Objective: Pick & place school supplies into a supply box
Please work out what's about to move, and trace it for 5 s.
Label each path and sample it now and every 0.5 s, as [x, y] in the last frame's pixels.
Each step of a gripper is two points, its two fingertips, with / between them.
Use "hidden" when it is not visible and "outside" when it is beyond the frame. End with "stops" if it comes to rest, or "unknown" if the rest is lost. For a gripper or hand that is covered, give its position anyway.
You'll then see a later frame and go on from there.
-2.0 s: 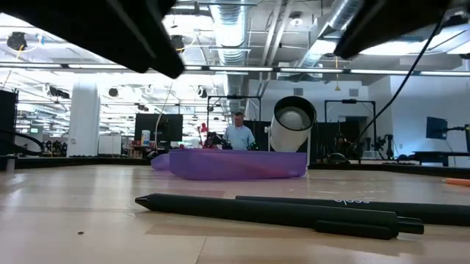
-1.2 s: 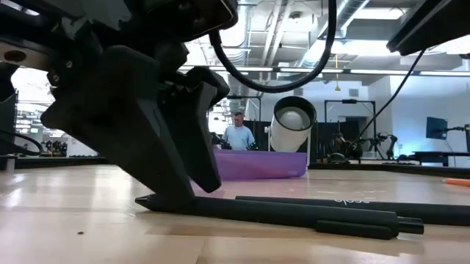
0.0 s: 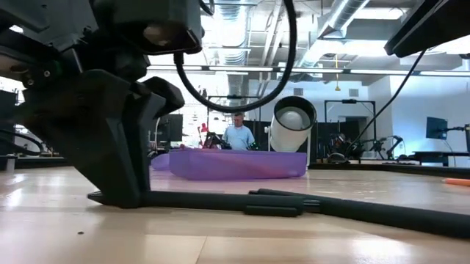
black pen: [204, 202] [138, 191] [93, 181] [94, 181] [94, 181] [94, 181] [94, 181] [94, 181] [91, 181] [73, 183] [41, 185]
robot's left gripper: [98, 241]/[88, 247] [40, 191]/[31, 195] [35, 179]/[22, 186] [46, 178]/[34, 185] [52, 159]/[41, 164] [112, 150]/[100, 157] [130, 167]/[115, 179] [108, 186]/[96, 194] [86, 197]/[78, 200] [53, 204]/[48, 205] [57, 193]/[54, 194]
robot's right gripper: [397, 55]/[388, 53] [397, 55]/[388, 53] [397, 55]/[388, 53] [397, 55]/[388, 53] [397, 55]/[388, 53] [397, 54]/[388, 52] [399, 63]/[390, 60] [401, 77]/[392, 74] stops

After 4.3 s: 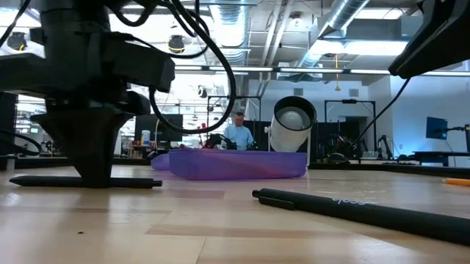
black pen: [86, 182] [54, 184] [74, 168] [132, 123] [200, 115] [231, 123] hidden hidden hidden hidden hidden
robot's left gripper: [75, 200]/[74, 201] [34, 204]/[30, 205] [85, 172]/[83, 173] [130, 135]/[129, 136] [216, 108]/[216, 109] [239, 121]/[239, 122] [240, 119]/[244, 124] [227, 110]/[225, 117] [193, 60]/[186, 69] [187, 58]/[180, 67] [185, 60]/[178, 69]
robot's right gripper: [400, 76]/[392, 73] [400, 76]/[392, 73] [400, 76]/[392, 73] [397, 76]/[390, 74] [396, 77]/[389, 74] [397, 77]/[390, 74] [397, 77]/[389, 74] [443, 117]/[444, 114] outside outside outside

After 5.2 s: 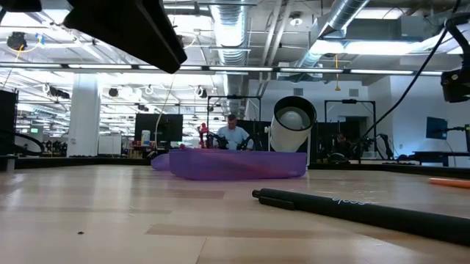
orange pencil: [457, 183] [434, 187] [425, 190] [433, 191] [436, 191] [436, 191] [436, 191] [435, 191] [414, 176] [395, 161] [334, 122]
orange pencil with yellow eraser cap: hidden hidden hidden hidden [448, 187] [448, 187] [448, 187] [448, 187] [385, 185] stops
robot's left gripper: [184, 60]/[177, 70] [184, 61]/[176, 71] [177, 67]/[169, 76] [173, 71]/[164, 80] [165, 85]/[156, 96] [164, 86]/[156, 97] [164, 86]/[155, 97] [164, 87]/[155, 97] [164, 86]/[156, 97] [164, 86]/[156, 97] [153, 87]/[144, 97]
robot's right gripper: outside outside [367, 169]/[362, 170] [402, 182]/[396, 179] [450, 194]/[440, 188] outside outside outside [423, 181]/[423, 181] [404, 170]/[404, 170] [341, 121]/[341, 121]

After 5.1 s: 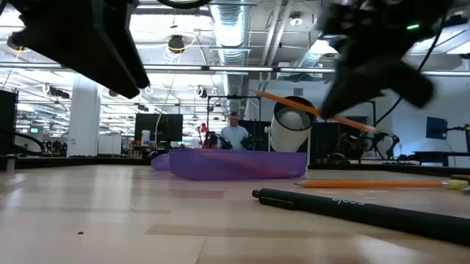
black pen: [377, 213] [377, 213] [377, 213] [377, 213] [377, 213] [377, 213] [377, 213] [377, 213] [377, 213] [373, 212] [358, 210]
orange pencil: [320, 113] [262, 107] [251, 112] [247, 117] hidden hidden hidden hidden hidden hidden hidden
robot's left gripper: [148, 86]/[137, 96] [127, 82]/[114, 90] [122, 81]/[109, 89] [119, 81]/[105, 90] [122, 79]/[109, 88] [132, 74]/[118, 83] [202, 55]/[188, 60] [281, 129]/[266, 144] [304, 151]/[287, 167] [305, 207]/[290, 227] [240, 246]/[232, 252]
robot's right gripper: [322, 117]/[322, 117] [264, 113]/[264, 113] [258, 116]/[258, 116] [252, 143]/[252, 143] [256, 149]/[256, 147] [249, 121]/[247, 115] [316, 68]/[310, 65] [446, 78]/[427, 78] outside/[458, 90] outside/[461, 92] outside/[461, 92]

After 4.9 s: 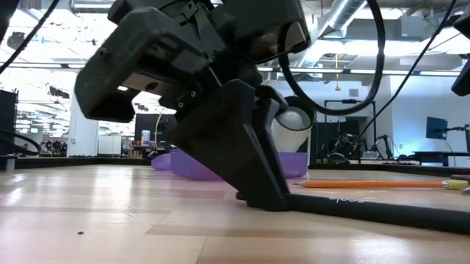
black pen: [366, 210] [328, 206] [208, 199] [188, 197] [176, 199] [165, 200] [163, 200] [174, 197] [182, 194] [186, 187] [211, 159]
robot's left gripper: [250, 241]/[240, 250] [196, 254]/[188, 260] [102, 237]/[92, 244] [120, 202]/[102, 213] [151, 194]/[126, 209] [168, 205]/[142, 218] [158, 217]/[141, 230] [143, 221]/[141, 223] [155, 210]/[154, 211] [165, 192]/[164, 193] [187, 167]/[186, 169]
robot's right gripper: outside/[461, 92] outside/[461, 93] outside/[461, 93] outside/[455, 90] outside/[455, 90] outside/[453, 90] outside/[453, 89] outside/[453, 89] outside/[452, 88] [468, 85]/[449, 86] [468, 85]/[449, 86]

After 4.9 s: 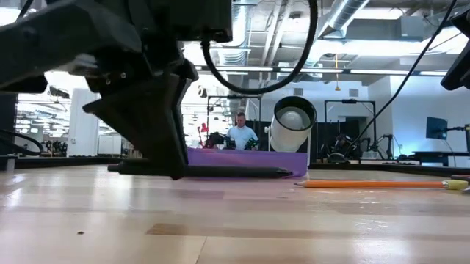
black pen: [201, 171] [243, 121] [246, 121] [239, 128] hidden hidden hidden hidden hidden hidden hidden
robot's left gripper: [181, 174]/[180, 175] [231, 113]/[231, 114] [234, 122]/[234, 123] [231, 129]/[232, 130] [229, 126]/[232, 133] [226, 119]/[228, 130] [181, 103]/[169, 116] [110, 72]/[83, 87] [104, 64]/[78, 79] [108, 55]/[87, 68] [100, 60]/[76, 74]
robot's right gripper: [468, 85]/[449, 86] [468, 85]/[449, 86] [468, 96]/[449, 96] [468, 115]/[450, 113] [468, 114]/[449, 112] [449, 115]/[435, 113] [412, 140]/[401, 135] [437, 176]/[424, 167] [450, 197]/[436, 188] [435, 190]/[422, 184] [430, 191]/[424, 188]

